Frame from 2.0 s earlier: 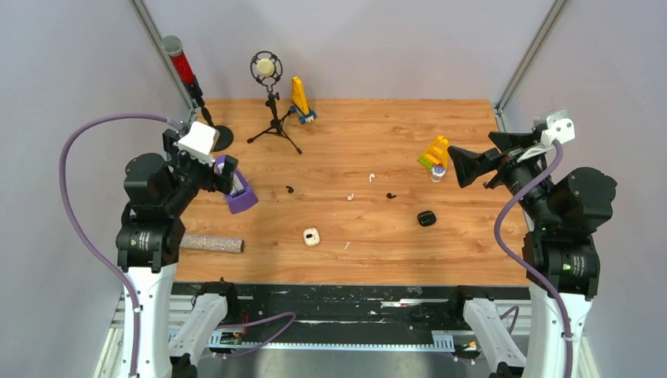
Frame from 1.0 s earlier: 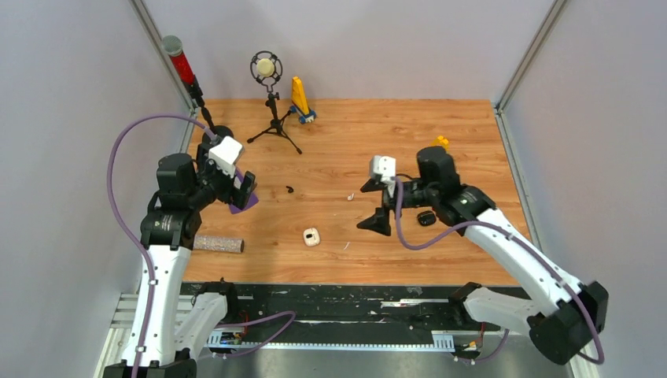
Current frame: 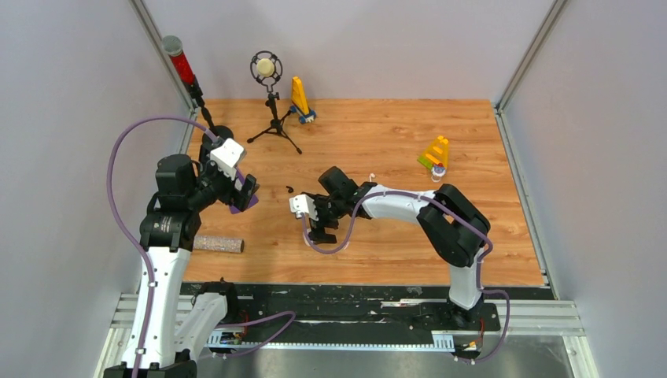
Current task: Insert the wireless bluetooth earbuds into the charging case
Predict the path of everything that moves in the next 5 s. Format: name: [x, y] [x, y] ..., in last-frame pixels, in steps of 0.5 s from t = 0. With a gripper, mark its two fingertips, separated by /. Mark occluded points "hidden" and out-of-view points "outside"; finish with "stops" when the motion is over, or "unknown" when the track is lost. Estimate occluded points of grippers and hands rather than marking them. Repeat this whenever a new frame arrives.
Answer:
white charging case: [311, 237] [311, 237] [312, 237] hidden hidden hidden [344, 204] stops
robot's left gripper: [231, 165]/[258, 184] [232, 165]/[258, 184] [234, 166]/[260, 185] [238, 163]/[263, 182] [252, 150]/[276, 169] [307, 142]/[321, 163] [321, 162]/[329, 179] [326, 173]/[331, 188] [334, 182]/[336, 197] [338, 188]/[341, 201] [343, 194]/[344, 206]
robot's right gripper: [314, 243]/[309, 216] [316, 248]/[311, 223] [316, 248]/[312, 229] [315, 245]/[312, 229] [324, 221]/[323, 202] [344, 224]/[343, 204] [346, 215]/[347, 195] stops

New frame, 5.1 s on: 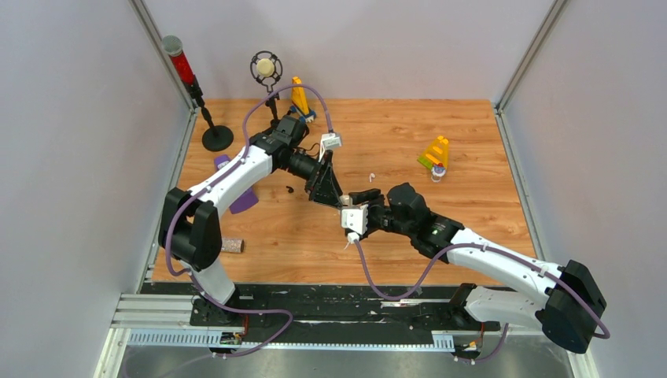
white charging case: [346, 202] [346, 202] [347, 202] [347, 202] [347, 203] [347, 202] [347, 201] [346, 199] [342, 193] [340, 184] [341, 183]
robot's left gripper: [343, 195]/[343, 207] [344, 199]/[344, 211] [346, 203]/[346, 209] [346, 206]/[346, 210] [346, 206]/[346, 210] [346, 205]/[346, 208] [346, 204]/[346, 207] [345, 202]/[346, 205] [339, 189]/[339, 193] [340, 182]/[340, 187] [341, 182]/[341, 186]
robot's right gripper: [347, 216]/[348, 196] [347, 214]/[348, 195] [345, 216]/[346, 196] [346, 217]/[347, 197] [346, 217]/[347, 196] [346, 218]/[347, 195] [346, 219]/[347, 195] [346, 221]/[349, 189] [358, 194]/[367, 162] [353, 200]/[350, 179] [348, 196]/[345, 183]

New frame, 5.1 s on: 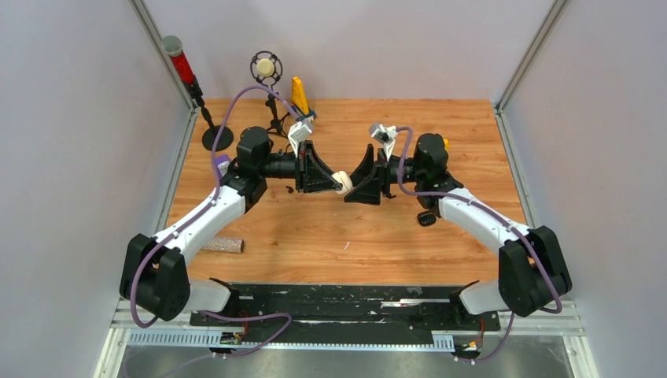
white charging case: [342, 183] [341, 183] [341, 185] [343, 195] [346, 205] stops
robot's left gripper: [342, 182]/[342, 186] [342, 184]/[342, 188] [341, 182]/[342, 195] [335, 179]/[337, 198] [340, 196]/[341, 218] [344, 207]/[344, 219] stops
robot's right gripper: [344, 197]/[342, 184] [341, 194]/[341, 188] [341, 195]/[341, 190] [346, 206]/[346, 201] [350, 213]/[350, 208] [349, 215]/[348, 209] [348, 215]/[347, 209] [348, 217]/[347, 209] [350, 218]/[349, 200] [348, 211]/[351, 193] [352, 202]/[357, 184]

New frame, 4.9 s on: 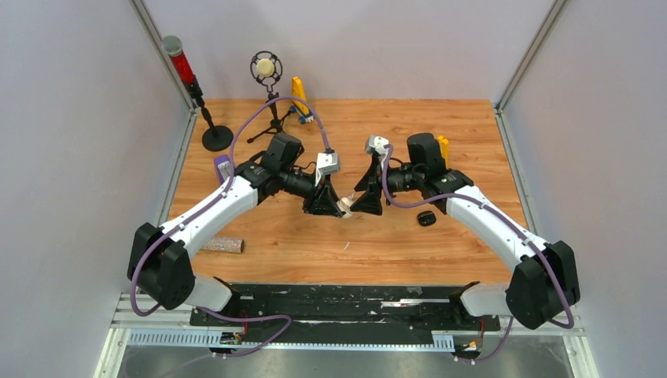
white charging case: [346, 207] [348, 207] [336, 180] [317, 162] [309, 160] [305, 159] stops
robot's left gripper: [343, 210]/[343, 215] [344, 213]/[343, 219] [332, 178]/[333, 184] [315, 169]/[317, 175] [298, 160]/[301, 167] stops
robot's right gripper: [350, 206]/[354, 189] [356, 195]/[363, 175] [367, 158]/[381, 140] [356, 180]/[363, 163] [349, 193]/[355, 179] [350, 197]/[357, 184] [346, 200]/[351, 188] [349, 203]/[353, 192] [347, 207]/[349, 194] [351, 186]/[351, 171] [347, 184]/[349, 171]

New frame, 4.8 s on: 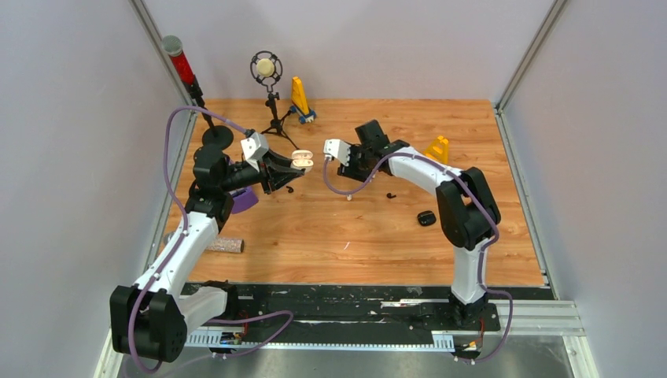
robot's right gripper: [351, 177]/[353, 163] [344, 187]/[346, 174] [346, 190]/[348, 177] [352, 194]/[354, 182] [356, 204]/[358, 192] [347, 210]/[349, 199] [350, 187]/[352, 177] [349, 194]/[348, 186] [344, 199]/[346, 193] [344, 203]/[347, 198] [345, 206]/[348, 201]

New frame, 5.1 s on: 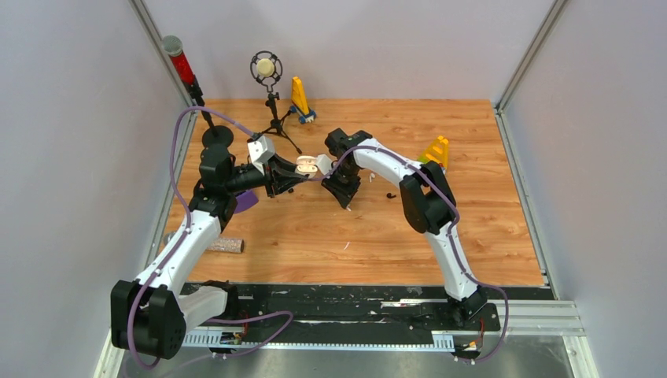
white charging case: [306, 166] [306, 166] [307, 167] [309, 169] [316, 174] [326, 181] [327, 184] [326, 188] [326, 188] [327, 190] [331, 193]
white earbud: [348, 208] [348, 209] [352, 195] [360, 170] [362, 152] [342, 175] [338, 179] hidden hidden hidden hidden
robot's left gripper: [305, 171]/[308, 177] [305, 171]/[308, 177] [306, 171]/[308, 177] [308, 170]/[310, 176] [315, 176]/[317, 181] [325, 182]/[326, 187] [326, 186]/[327, 191] stops
robot's right gripper: [344, 207]/[347, 203] [344, 207]/[346, 204] [344, 198]/[346, 195] [360, 159]/[363, 156] [362, 141]/[365, 138] [334, 180]/[335, 176] [335, 178]/[337, 174] [333, 184]/[335, 179] [333, 189]/[335, 185] [330, 191]/[332, 186] [338, 184]/[339, 180]

